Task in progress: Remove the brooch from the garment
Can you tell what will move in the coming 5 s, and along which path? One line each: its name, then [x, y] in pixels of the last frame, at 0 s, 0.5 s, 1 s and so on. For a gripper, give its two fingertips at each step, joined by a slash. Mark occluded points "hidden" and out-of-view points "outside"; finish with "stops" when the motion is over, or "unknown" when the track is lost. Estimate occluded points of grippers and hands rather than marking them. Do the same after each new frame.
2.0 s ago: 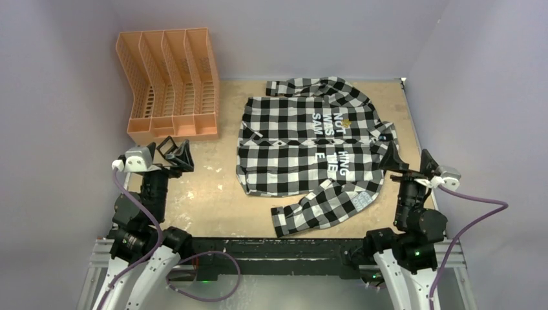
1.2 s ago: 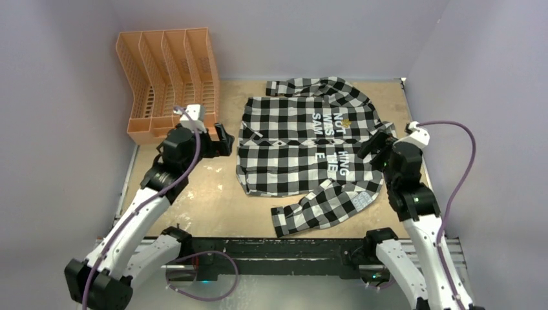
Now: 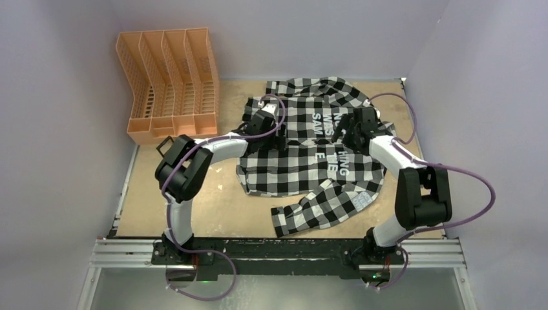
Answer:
black and white plaid shirt: [315, 153] [308, 155] [293, 159] [293, 159] [293, 159] [292, 159] [291, 158] [291, 159] [290, 160] stops
small gold brooch: hidden [337, 124] [323, 130] [323, 130] [323, 130] [323, 130] hidden [323, 130] [321, 133] [319, 141] [319, 141]
robot's left gripper: [264, 141]/[285, 144] [253, 148]/[274, 151] [236, 158]/[258, 161] [273, 178]/[292, 188] [291, 218]/[304, 231] [260, 209]/[277, 216] [255, 177]/[274, 182] [273, 147]/[290, 151] [266, 156]/[283, 160] [256, 165]/[273, 169] [281, 145]/[296, 149]
robot's right gripper: [335, 139]/[355, 148] [332, 151]/[353, 160] [316, 162]/[337, 169] [319, 150]/[341, 157] [321, 150]/[344, 157] [321, 151]/[343, 159] [319, 142]/[340, 149] [327, 136]/[346, 144] [323, 144]/[342, 152] [324, 151]/[343, 159] [323, 141]/[330, 144]

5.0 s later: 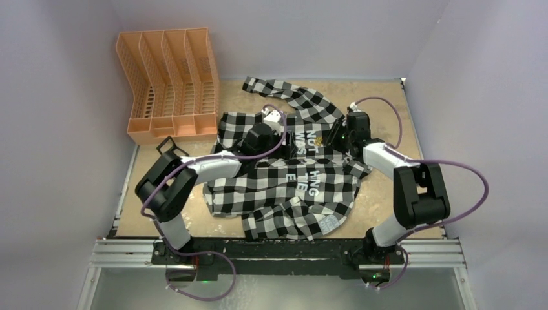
robot's left gripper: [281, 144]/[296, 149] [298, 139]/[311, 143] [303, 141]/[315, 145] [307, 136]/[319, 140] [309, 140]/[320, 141] [313, 142]/[320, 142] [317, 141]/[321, 141] [318, 144]/[320, 144] stops

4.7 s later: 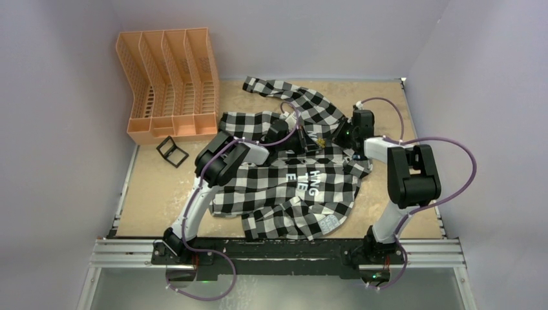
robot's left gripper: [320, 148]/[321, 148] [321, 148]/[321, 148] [320, 147]/[320, 147] [320, 147]/[321, 146] [319, 149]/[319, 149] [308, 144]/[313, 145] [303, 142]/[312, 150] [308, 141]/[314, 151] [312, 138]/[318, 149] stops
robot's right gripper: [328, 138]/[330, 139] [322, 141]/[326, 144] [318, 142]/[323, 147] stops

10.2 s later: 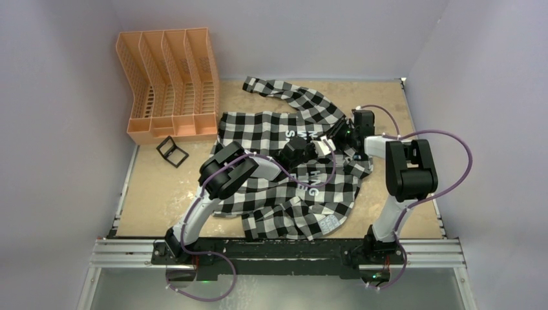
robot's left gripper: [318, 143]/[318, 144] [319, 145]/[320, 145] [316, 143]/[320, 151] [308, 137]/[317, 150] [291, 141]/[303, 150] [281, 150]/[295, 156] [280, 150]/[294, 156] [278, 152]/[291, 158] [274, 156]/[287, 161] stops
robot's right gripper: [317, 138]/[320, 141] [320, 134]/[326, 139] [327, 135]/[333, 140] [329, 135]/[338, 140] [319, 134]/[331, 136] [319, 139]/[328, 139] [319, 142]/[327, 143] [320, 142]/[326, 142] [324, 134]/[325, 134] [315, 139]/[330, 139] [314, 147]/[328, 147]

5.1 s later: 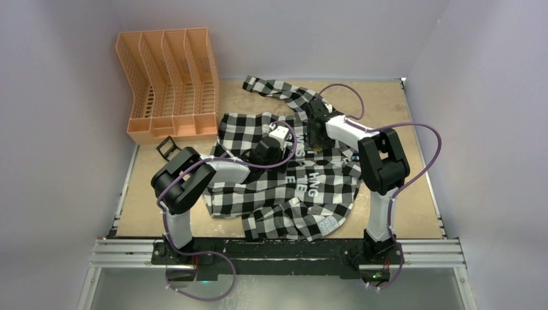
robot's left gripper: [273, 157]/[287, 162] [273, 157]/[287, 162] [273, 157]/[287, 162] [273, 157]/[287, 162] [273, 157]/[287, 162] [273, 157]/[287, 162] [273, 158]/[286, 163] [272, 158]/[286, 164] [273, 159]/[287, 164] [296, 147]/[310, 153] [297, 155]/[310, 162]

